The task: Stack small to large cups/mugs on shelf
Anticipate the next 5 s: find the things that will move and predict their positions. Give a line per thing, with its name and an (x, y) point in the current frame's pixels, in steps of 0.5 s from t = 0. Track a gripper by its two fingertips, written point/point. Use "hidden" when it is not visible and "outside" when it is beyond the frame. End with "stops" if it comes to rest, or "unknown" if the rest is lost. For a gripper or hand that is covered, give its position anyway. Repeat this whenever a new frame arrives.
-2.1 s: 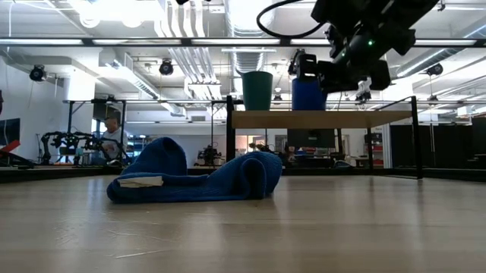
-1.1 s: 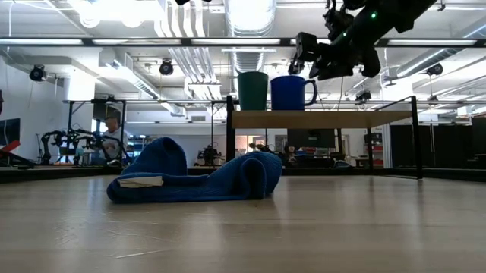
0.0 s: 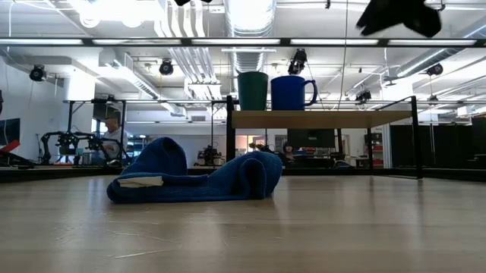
robot's left gripper: outside outside outside (211, 0)/outside (210, 1)/outside (210, 2)/outside (210, 2)/outside (210, 3)/outside (207, 14)/(205, 6) (209, 12)/(207, 4) outside
robot's right gripper: (358, 31)/(361, 36) outside outside outside outside outside outside outside outside outside (413, 80)/(413, 80)

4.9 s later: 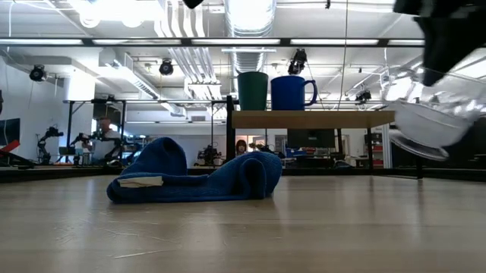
clear glass mug: (434, 111) (395, 68) (366, 55) (368, 44) (355, 67) (349, 86) (349, 89) stops
robot's right gripper: (428, 85)/(428, 85) (393, 54)/(393, 54) (383, 47)/(383, 47) (385, 39)/(385, 39) (369, 62)/(369, 62) (362, 81)/(362, 81) (361, 84)/(361, 84) (360, 88)/(360, 88) (357, 84)/(357, 84) stops

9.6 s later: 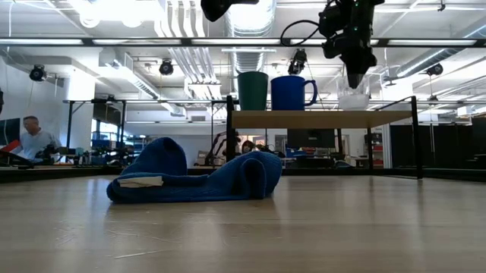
robot's left gripper: outside outside outside outside outside outside outside (174, 4)/outside (163, 24)/(163, 13) (145, 26)/(143, 15) (131, 29)/(127, 17)
robot's right gripper: (352, 87)/(354, 89) (349, 88)/(351, 89) (345, 88)/(349, 89) (341, 87)/(343, 87) (348, 37)/(351, 39) outside (331, 2)/(332, 9) (352, 22)/(351, 29) (363, 25)/(361, 31) (382, 24)/(379, 32) (386, 38)/(384, 45)

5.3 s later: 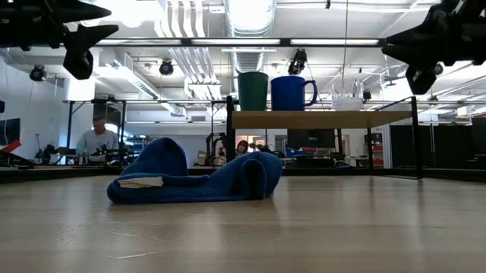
robot's left gripper: (121, 31)/(117, 19) (124, 51)/(121, 40) (127, 70)/(125, 59) (128, 73)/(126, 62) (126, 76)/(126, 75) stops
robot's right gripper: (385, 43)/(383, 50) (380, 56)/(377, 62) stops

